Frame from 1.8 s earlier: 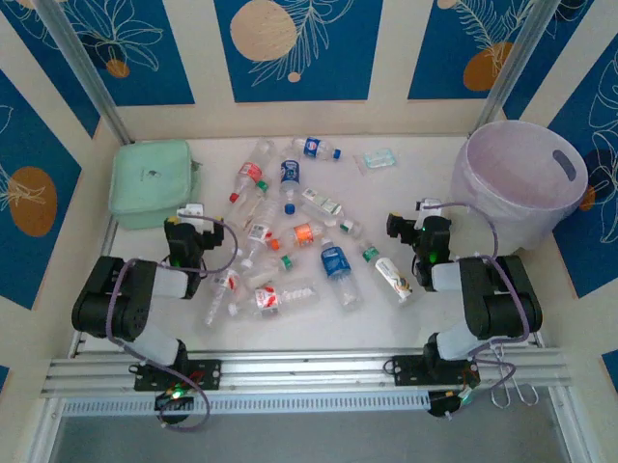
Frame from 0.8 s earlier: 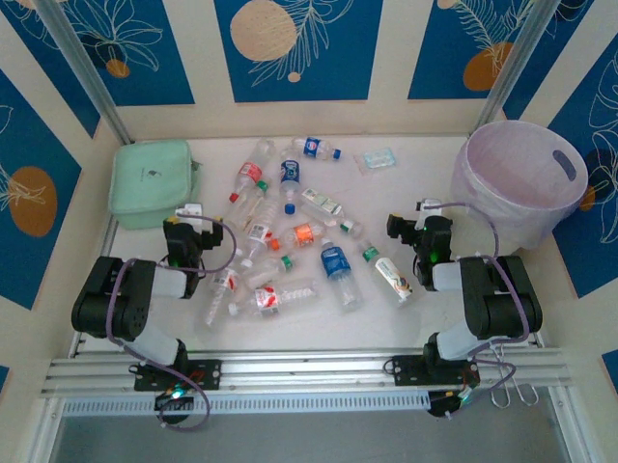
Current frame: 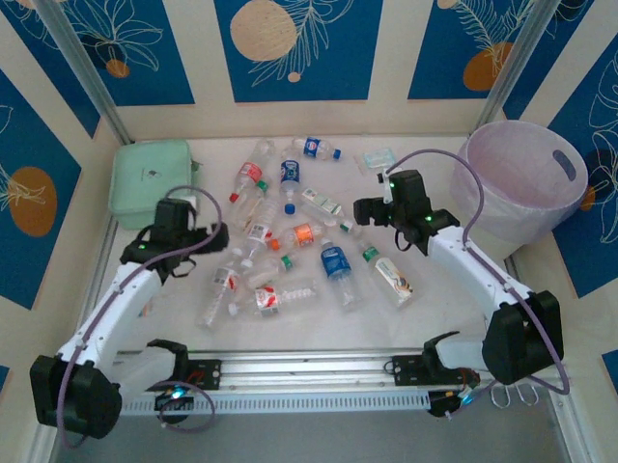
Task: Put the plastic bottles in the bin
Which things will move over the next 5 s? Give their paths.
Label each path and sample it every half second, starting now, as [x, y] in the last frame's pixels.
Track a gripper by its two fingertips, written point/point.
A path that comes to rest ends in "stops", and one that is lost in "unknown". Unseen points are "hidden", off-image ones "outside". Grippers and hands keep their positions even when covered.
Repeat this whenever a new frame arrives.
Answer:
white bin with pink liner: [516, 188] [516, 188] [516, 188] [514, 189] [486, 186] [431, 175] [420, 171] stops
white-capped bottle with red and white label: [220, 289] [220, 289] [223, 288] [219, 270] [216, 257] [218, 246] [245, 204] [284, 178] [314, 159] [382, 116] [429, 116]
robot's left gripper: [184, 236]/[220, 231] [195, 301]/[229, 294] [207, 297]/[226, 291] [205, 279]/[222, 275] [202, 273]/[219, 269] [204, 261]/[221, 258] [238, 224]/[251, 222] [277, 195]/[287, 196] [279, 193]/[297, 196] [250, 210]/[283, 212] [240, 233]/[273, 235]
robot's right gripper: [363, 207]/[398, 202] [357, 206]/[389, 203] [430, 137]/[472, 142] [458, 153]/[482, 157] [456, 152]/[458, 152] [381, 151]/[381, 151] [349, 139]/[382, 139] [291, 163]/[314, 163] [292, 162]/[302, 163] [386, 103]/[399, 104] [432, 102]/[448, 102]

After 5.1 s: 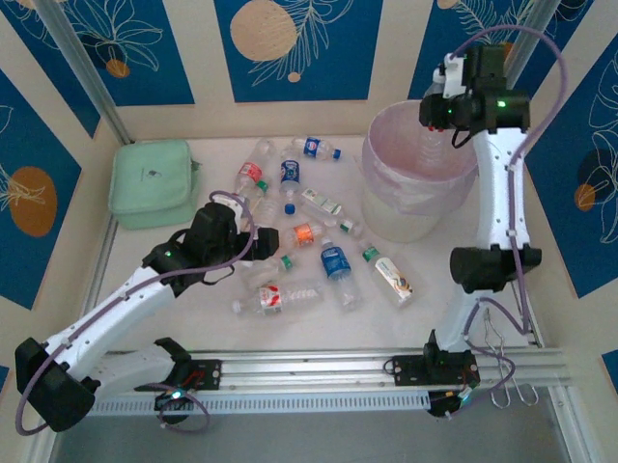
white-capped bottle with red and white label: [436, 121] [418, 171] [410, 188] [407, 188] [406, 188] [406, 188] [406, 188] [406, 188] hidden hidden hidden
white-capped bottle with red and white barcode label: [260, 232] [260, 232] [260, 232] [260, 232] [260, 232] [261, 234] [263, 234] [266, 198] [287, 203] [309, 214] [323, 191]
robot's left gripper: [240, 234]/[274, 236] [253, 231]/[286, 235] [258, 232]/[290, 237] [241, 219]/[277, 226] [240, 241]/[267, 248] [245, 246]/[267, 250] [251, 249]/[267, 252] [247, 227]/[263, 229] [288, 241]/[300, 246] [295, 243]/[308, 247] [279, 238]/[308, 247]
robot's right gripper: [429, 113]/[445, 112] [409, 163]/[423, 161] [403, 187]/[417, 186] [413, 149]/[450, 151] [394, 172]/[425, 175] [379, 199]/[406, 201] [377, 197]/[403, 200] [361, 188]/[386, 190] [312, 179]/[336, 180] [308, 186]/[322, 187] [314, 173]/[327, 173]

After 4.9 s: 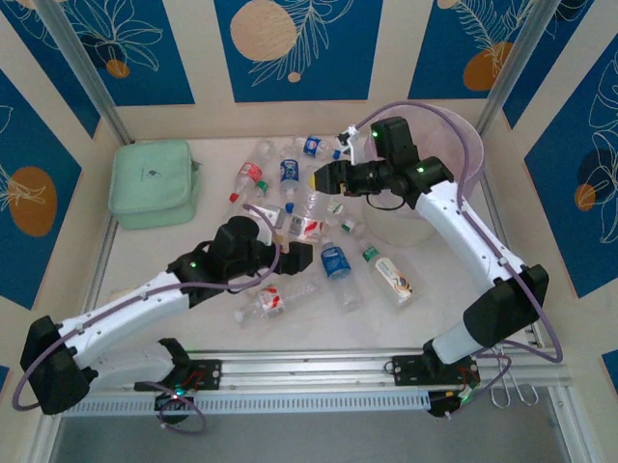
white-capped bottle with red and white barcode label: [310, 212] [358, 131] [427, 119] [410, 154] [403, 185] [407, 191] stops
red-capped bottle with red label: [253, 169] [253, 169] [253, 169] [253, 169] [253, 169] [253, 169] [253, 169] [253, 169] [255, 168] [258, 167] [245, 146]
robot's left gripper: [283, 239]/[311, 248] [261, 245]/[293, 251] [262, 251]/[294, 256] [263, 254]/[295, 259] [263, 256]/[295, 261] [262, 259]/[294, 265] [248, 221]/[284, 228] [235, 172]/[264, 175] [239, 181]/[265, 181] [245, 182]/[261, 181] [231, 169]/[249, 168]
robot's right gripper: [312, 184]/[324, 184] [382, 98]/[399, 96] [434, 93]/[451, 93] [405, 138]/[419, 139] [390, 171]/[405, 173] [390, 163]/[422, 168] [411, 130]/[445, 137] [408, 159]/[432, 168] [406, 162]/[430, 171] [406, 167]/[431, 175] [394, 174]/[419, 178]

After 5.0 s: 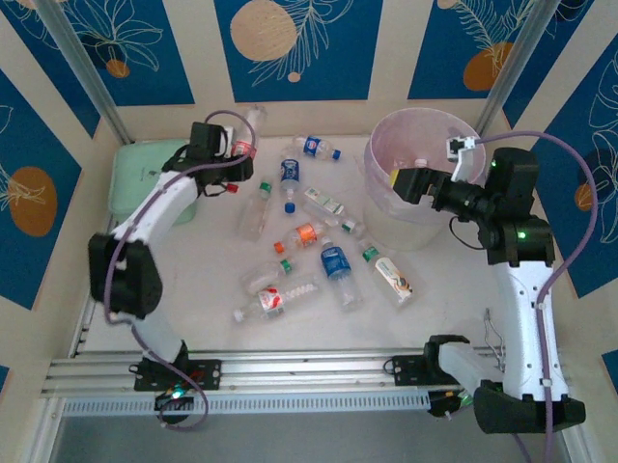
white-capped bottle with red and white label: [410, 193] hidden hidden hidden hidden hidden [410, 193] [410, 193] [421, 195] [431, 196] [433, 196]
red-capped bottle with red label: [245, 146] [309, 182] [329, 191] [330, 194] [353, 180] [383, 163] [412, 145] [413, 168] [410, 177] stops
robot's left gripper: [231, 168]/[249, 168] [288, 209]/[303, 214] [308, 219]/[323, 226] [303, 220]/[318, 227] [293, 217]/[322, 229] [276, 225]/[310, 236] [271, 242]/[304, 254] [260, 253]/[294, 261] [253, 250]/[287, 256] [255, 251]/[288, 255] [250, 246]/[281, 243]
robot's right gripper: [393, 175]/[418, 178] [338, 177]/[366, 174] [343, 163]/[367, 165] [336, 158]/[358, 161] [351, 135]/[364, 136] [444, 71]/[467, 70] [432, 100]/[454, 97] [407, 152]/[425, 152] [408, 157]/[425, 159] [407, 159]/[437, 168] [426, 127]/[455, 137]

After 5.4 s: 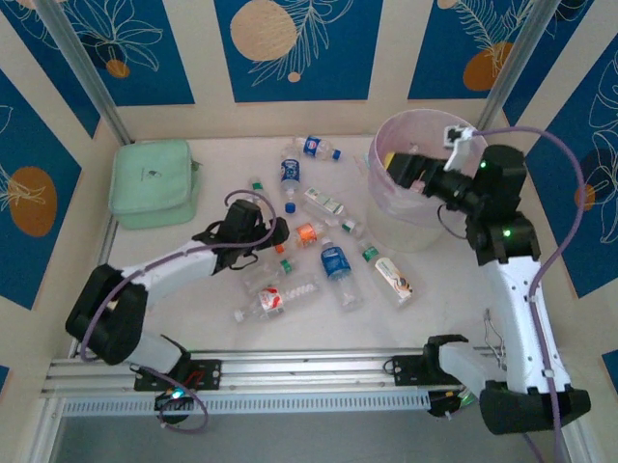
clear bottle with green neck band: [263, 207] [263, 207] [263, 207] [253, 206] [267, 210] [291, 207] [310, 194] [328, 181] [413, 130] [426, 132] [419, 156]
robot's left gripper: [251, 237]/[281, 228] [251, 221]/[281, 210] [248, 226]/[273, 219] [244, 225]/[262, 219] [253, 233]/[270, 232] [287, 239]/[301, 246] [291, 240]/[305, 248] [275, 231]/[299, 239] [266, 241]/[294, 243] [263, 253]/[292, 252] [254, 254]/[284, 252]
robot's right gripper: [389, 156]/[415, 159] [350, 220]/[373, 207] [340, 225]/[362, 210] [333, 227]/[356, 215] [315, 208]/[334, 205] [297, 190]/[318, 193] [304, 187]/[315, 190] [321, 155]/[332, 155] [433, 82]/[452, 82] [420, 87]/[438, 83] [412, 137]/[427, 135]

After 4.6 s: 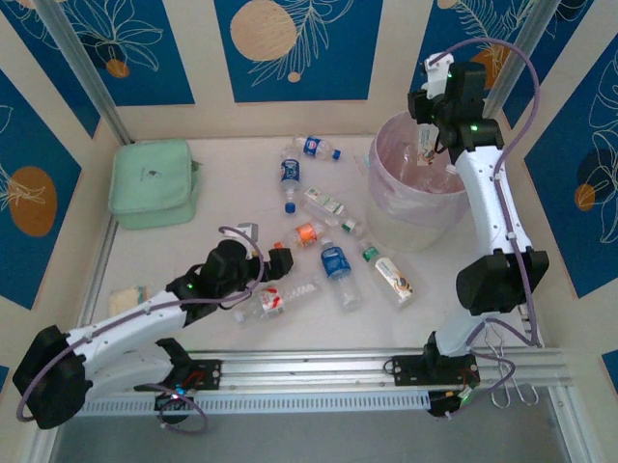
clear bottle with green neck band: [423, 137] [417, 162] [412, 187] [410, 193] [410, 191] [410, 191] [410, 191] [410, 191] hidden hidden hidden
blue-capped bottle with blue label: [290, 178] [290, 178] [290, 178] [290, 178] [290, 178] [289, 178] [279, 174] [277, 180] [292, 211] [301, 211] [309, 209]
robot's left gripper: [260, 254]/[289, 252] [255, 255]/[284, 253] [254, 256]/[283, 253] [250, 245]/[282, 241] [266, 189]/[293, 183] [276, 188]/[300, 182] [280, 189]/[293, 186] [264, 177]/[277, 175] [283, 226]/[293, 226] [295, 229]/[305, 229] [303, 227]/[315, 226]
robot's right gripper: [418, 96]/[434, 92] [410, 148]/[424, 147] [404, 175]/[423, 177] [413, 140]/[450, 144] [421, 133]/[456, 144] [411, 150]/[443, 159] [411, 151]/[442, 159] [371, 159]/[394, 157] [306, 183]/[330, 181] [300, 197]/[320, 198] [301, 195]/[311, 196]

